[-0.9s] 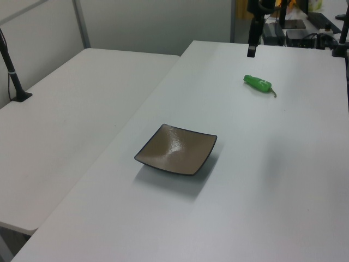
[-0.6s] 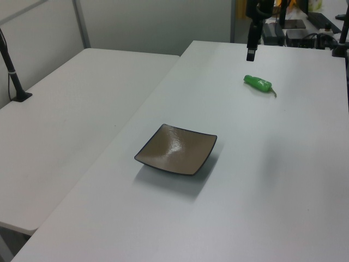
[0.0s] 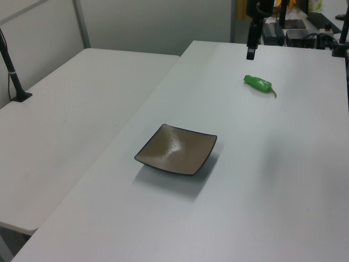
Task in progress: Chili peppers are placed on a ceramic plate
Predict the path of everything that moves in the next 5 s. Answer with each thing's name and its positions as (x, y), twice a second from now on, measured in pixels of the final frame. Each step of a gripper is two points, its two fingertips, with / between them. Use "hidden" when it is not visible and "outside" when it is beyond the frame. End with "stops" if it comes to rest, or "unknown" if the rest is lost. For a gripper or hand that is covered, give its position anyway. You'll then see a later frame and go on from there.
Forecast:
green chili pepper: (258, 84) (258, 84) (258, 84) (258, 84) (258, 84) (258, 84) (258, 84) (258, 83) (253, 71) (244, 58) (231, 59)
gripper: (253, 49)/(250, 59) (257, 41)/(249, 50) (262, 48)/(253, 57) (259, 58)/(250, 67) (258, 72)/(248, 81) (261, 81)/(252, 90) (260, 85)/(254, 90) (259, 86)/(255, 89) (255, 76)/(251, 80) (245, 58)/(241, 62) (233, 61)/(231, 64)

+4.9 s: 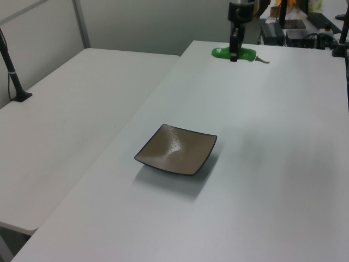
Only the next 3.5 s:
green chili pepper: (236, 54) (213, 79) (188, 107) (174, 130) (169, 142) (168, 146) stops
gripper: (235, 59)/(233, 62) (215, 79)/(213, 83) (187, 112)/(185, 116) (172, 133)/(169, 138) (167, 145)/(165, 150) (169, 141)/(164, 151) (167, 126)/(161, 138) (218, 75)/(213, 85)

